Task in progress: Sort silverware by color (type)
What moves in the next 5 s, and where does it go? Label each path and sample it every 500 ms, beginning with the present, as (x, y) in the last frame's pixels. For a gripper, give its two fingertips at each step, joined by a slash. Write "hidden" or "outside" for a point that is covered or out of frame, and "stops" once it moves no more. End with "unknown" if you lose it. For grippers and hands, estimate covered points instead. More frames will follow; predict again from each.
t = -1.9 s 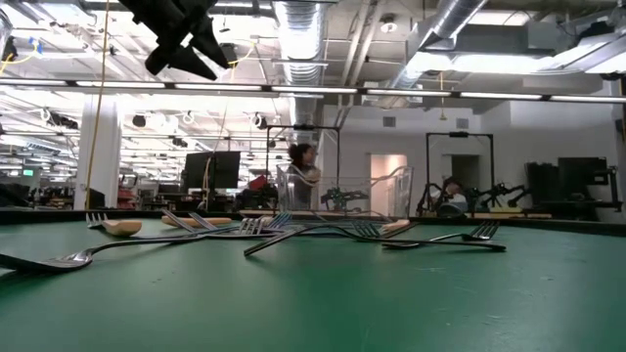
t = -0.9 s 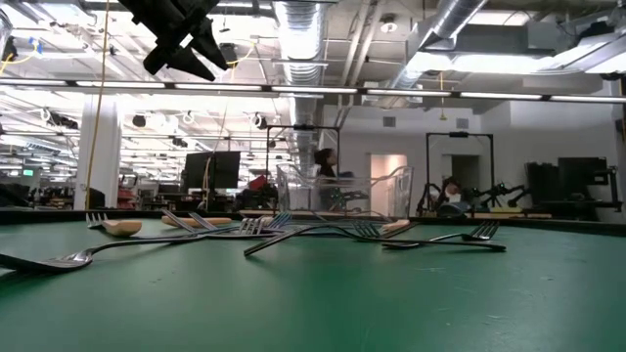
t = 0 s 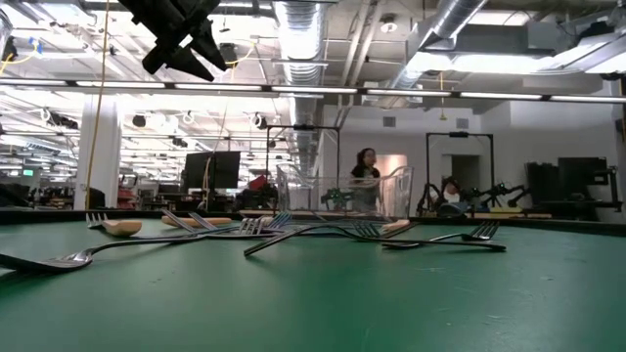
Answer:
robot's left gripper: (213, 77)/(224, 68) (213, 77)/(224, 68) (212, 77)/(224, 68) (212, 77)/(224, 68) (212, 77)/(223, 68) (212, 77)/(223, 69) (215, 76)/(226, 66) (218, 74)/(228, 63) (220, 58)/(228, 43) (206, 20)/(211, 3) (192, 21)/(196, 4)
robot's right gripper: outside outside outside outside outside outside outside (561, 9)/(541, 30) (394, 37)/(390, 47) (343, 30)/(344, 39) (335, 32)/(337, 46)

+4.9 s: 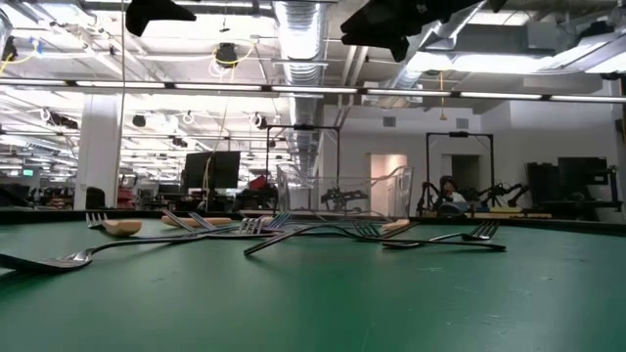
robot's left gripper: (194, 18)/(197, 1) (190, 26)/(194, 11) (188, 31)/(191, 18) (200, 36)/(206, 24) (208, 31)/(214, 19) (205, 50)/(210, 33) (202, 57)/(208, 41) (200, 63)/(207, 48) (200, 64)/(207, 49) (200, 64)/(207, 49) (199, 69)/(206, 55)
robot's right gripper: (339, 27)/(340, 40) (323, 87)/(324, 96) (330, 120)/(324, 125) (358, 136)/(346, 139) (379, 145)/(364, 147) (388, 154)/(370, 155) (398, 187)/(377, 185) (402, 204)/(379, 201) (404, 235)/(382, 232) (408, 247)/(396, 246) (392, 239)/(388, 238)

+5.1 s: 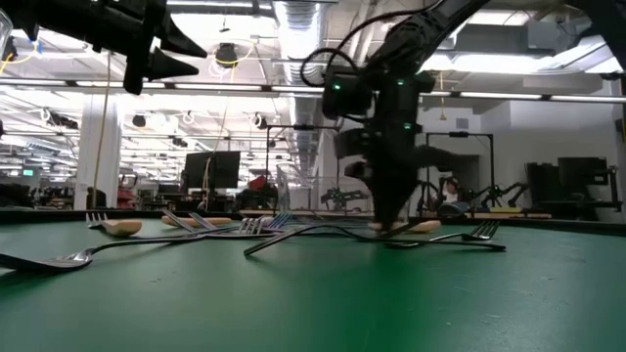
wooden-handled fork: (392, 226) (341, 195) (247, 122) (209, 62) hidden hidden hidden hidden hidden hidden hidden
robot's left gripper: (199, 69)/(206, 53) (165, 42)/(169, 26) (145, 50)/(146, 33) (140, 73)/(144, 57) (135, 90)/(140, 72) (130, 98)/(137, 81) (130, 100)/(136, 82) (124, 108)/(131, 91) stops
robot's right gripper: (379, 232)/(376, 231) (324, 190)/(324, 190) (240, 120)/(242, 122) (202, 56)/(204, 59) (180, 3)/(183, 8) outside outside outside outside outside outside

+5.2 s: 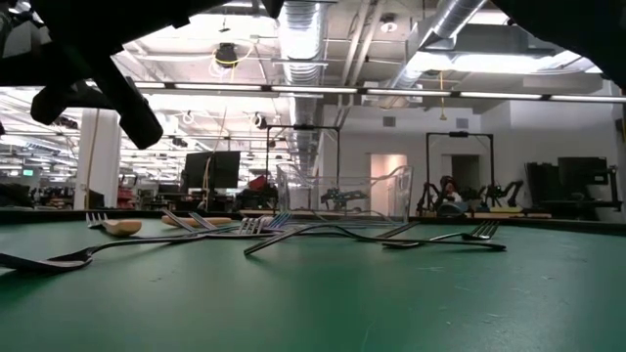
clear cup: (3, 41) (3, 41) (4, 46) (5, 50) (6, 56) (7, 59) stops

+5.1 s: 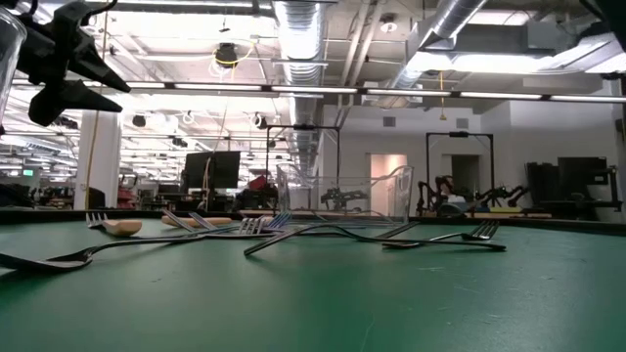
iridescent metal fork: (250, 229) (250, 229) (250, 229) (250, 229) (250, 229) (250, 229) (250, 229) (250, 229) (250, 229) (260, 228) (265, 228)
robot's right gripper: outside outside outside (289, 79)/(290, 85) (287, 182)/(291, 183) (289, 198)/(292, 200) (283, 196)/(289, 198) (275, 219)/(281, 218) (274, 233)/(281, 232) (289, 235)/(290, 235) (293, 229)/(294, 229)

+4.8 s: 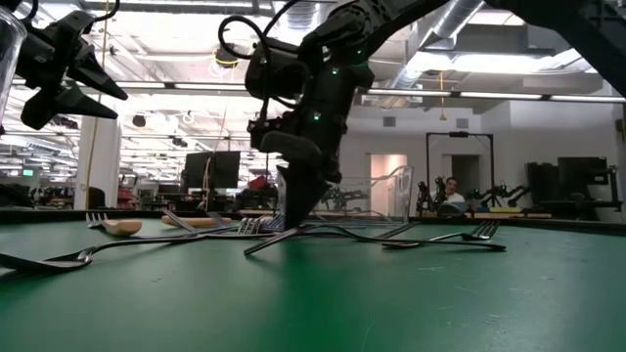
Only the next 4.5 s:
silver metal fork: (271, 230) (271, 230) (271, 230) (271, 230) (271, 230) (271, 230) (268, 230) (264, 230) (264, 230) (255, 229)
robot's right gripper: (293, 233)/(293, 233) (294, 227)/(295, 227) (290, 226)/(294, 226) (283, 223)/(291, 224) (271, 226)/(281, 226) (276, 228)/(285, 229) (275, 228)/(284, 229) (276, 245)/(285, 244) (294, 244)/(295, 244) (279, 188)/(279, 188)

